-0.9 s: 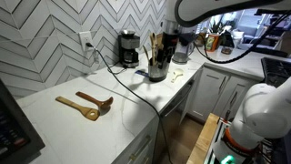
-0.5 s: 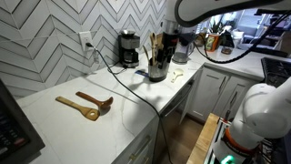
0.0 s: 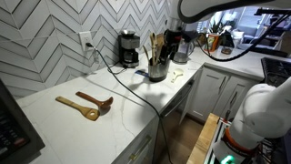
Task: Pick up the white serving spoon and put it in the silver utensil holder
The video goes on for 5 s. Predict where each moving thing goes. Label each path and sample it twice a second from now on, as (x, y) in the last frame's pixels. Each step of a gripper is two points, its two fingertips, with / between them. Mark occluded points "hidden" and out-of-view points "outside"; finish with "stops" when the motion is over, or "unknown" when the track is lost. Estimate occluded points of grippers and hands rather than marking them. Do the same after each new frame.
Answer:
white serving spoon: (177, 74) (177, 74) (177, 74) (177, 74) (177, 74) (177, 74) (177, 74) (176, 73) (175, 72) (180, 63) (185, 52)
gripper: (171, 60)/(164, 65) (183, 54)/(178, 57) (185, 56)/(184, 59) (185, 55)/(183, 58) (186, 61)/(183, 63) (186, 66)/(184, 68) (181, 69)/(179, 70) (179, 71)/(178, 72) (179, 69)/(179, 69) (184, 59)/(184, 59) (189, 45)/(189, 45)

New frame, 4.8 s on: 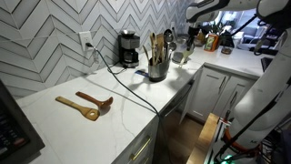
white serving spoon: (185, 56) (185, 45) (179, 40) (174, 37) (168, 34) (163, 36) (161, 42) (162, 54) (163, 58) stops
gripper: (188, 50)/(188, 51) (187, 37)/(187, 37) (176, 31)/(176, 32) (174, 31)/(174, 31) (168, 23)/(168, 23) (163, 26)/(163, 27) (161, 32)/(162, 33) (161, 34)/(161, 37) (164, 23)/(164, 34) (174, 17)/(174, 30) (183, 24)/(183, 33)

